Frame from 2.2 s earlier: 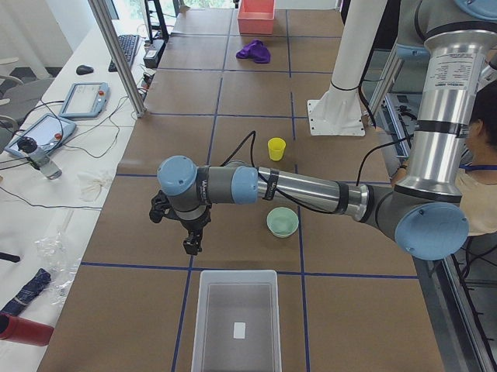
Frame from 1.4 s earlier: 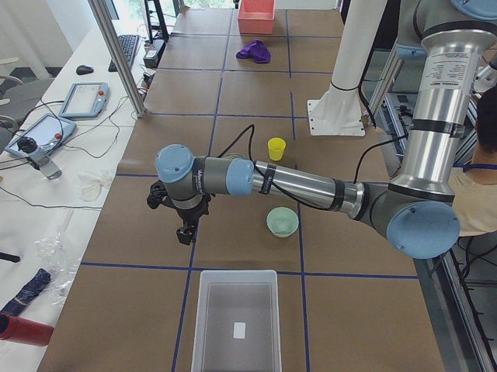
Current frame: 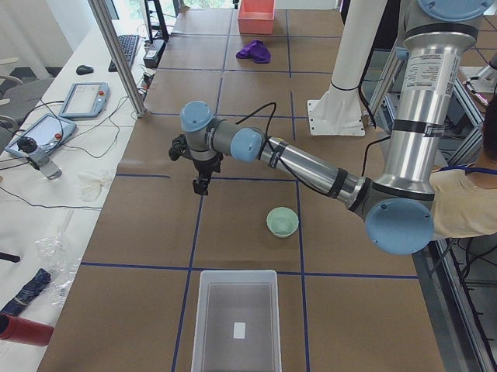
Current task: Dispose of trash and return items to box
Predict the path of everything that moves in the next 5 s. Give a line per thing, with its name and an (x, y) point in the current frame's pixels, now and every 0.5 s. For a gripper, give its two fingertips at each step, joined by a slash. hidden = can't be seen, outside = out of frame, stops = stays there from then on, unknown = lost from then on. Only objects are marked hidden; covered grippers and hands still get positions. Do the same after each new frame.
yellow cup: hidden hidden (276, 149) (276, 149) (276, 149) (276, 149) (276, 149) (269, 152) (249, 163) (235, 196) (231, 263)
robot's left gripper: (209, 189)/(220, 169) (248, 149)/(254, 130) (276, 146)/(277, 128) (277, 157)/(278, 140) (273, 161)/(273, 145) (276, 164)/(277, 149) (277, 163)/(277, 152) (276, 153)/(276, 153) (250, 144)/(250, 144) (223, 210)/(223, 209) (211, 296)/(212, 295)
robot's right gripper: (237, 11)/(235, 6) (237, 13)/(235, 8) (237, 13)/(235, 9) (237, 13)/(235, 9) (237, 13)/(235, 9) (237, 14)/(235, 9) (237, 14)/(235, 9) (237, 14)/(235, 10) (239, 19)/(236, 14) (239, 22)/(235, 18) (240, 22)/(236, 18)

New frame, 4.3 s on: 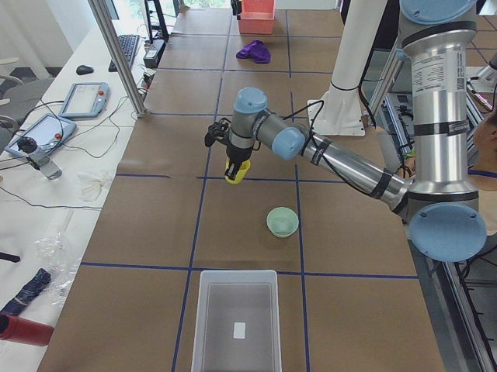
yellow cup: (237, 170) (233, 238) (229, 301) hidden hidden hidden (238, 294) stops
purple cloth: (254, 52) (254, 52) (254, 52) (254, 52) (254, 52) (254, 52) (254, 52) (254, 52) (254, 52) (253, 53) (252, 40)
robot's left gripper: (232, 178)/(233, 177) (211, 269)/(211, 268) (222, 310)/(223, 309) (232, 305)/(233, 304) (235, 306)/(235, 305) (232, 307)/(236, 298) (219, 298)/(232, 272) (205, 279)/(216, 252) (203, 273)/(212, 245) (203, 269)/(213, 241) (206, 259)/(215, 232)
robot's right gripper: (239, 22)/(235, 18) (240, 22)/(235, 18) (240, 23)/(236, 19) (241, 24)/(237, 20) (241, 24)/(237, 20) (240, 25)/(237, 21) (245, 30)/(244, 25) (254, 43)/(252, 36) (256, 54)/(253, 46) (255, 54)/(254, 52) (252, 38)/(252, 38)

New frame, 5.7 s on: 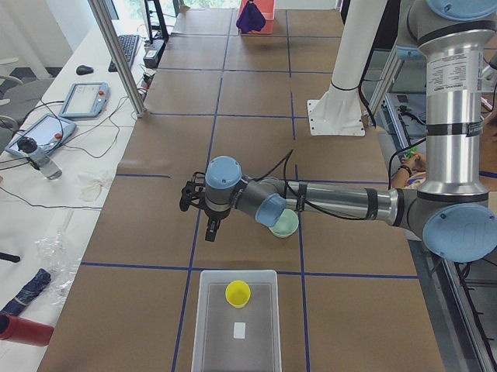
purple cloth: (251, 19) (255, 14) (259, 10) (262, 7) (261, 10) (260, 14) stops
robot's left gripper: (213, 232)/(219, 208) (214, 230)/(220, 207) (214, 230)/(220, 206) (217, 224)/(225, 203) (240, 222)/(247, 201) (267, 226)/(271, 206) (275, 238)/(278, 218) (279, 244)/(283, 223) (284, 244)/(287, 227) (286, 235)/(286, 234) (282, 213)/(283, 212)
robot's right gripper: outside outside outside (260, 0)/outside (251, 1)/outside (246, 9)/(246, 4) stops

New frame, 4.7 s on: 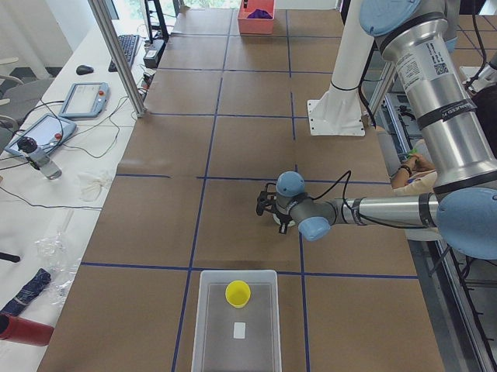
light green bowl: (287, 213) (277, 228) (268, 242) (256, 270) (242, 313) (242, 338) (244, 357) hidden hidden hidden hidden
robot's left gripper: (284, 227)/(284, 226) (278, 210)/(279, 209) (266, 243)/(266, 242) (225, 285)/(226, 285) (222, 325)/(222, 324) (227, 361)/(228, 360) outside outside outside outside outside/(236, 359)

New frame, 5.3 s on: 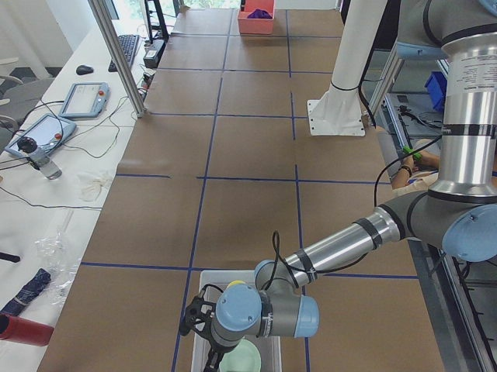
robot's left gripper: (211, 367)/(224, 335) (206, 277)/(214, 247) (215, 219)/(221, 194) (220, 207)/(226, 183) (221, 203)/(228, 179) (221, 204)/(228, 180) (224, 205)/(232, 182) (225, 209)/(233, 186) (223, 209)/(232, 186) (225, 213)/(234, 190) (221, 212)/(229, 189)

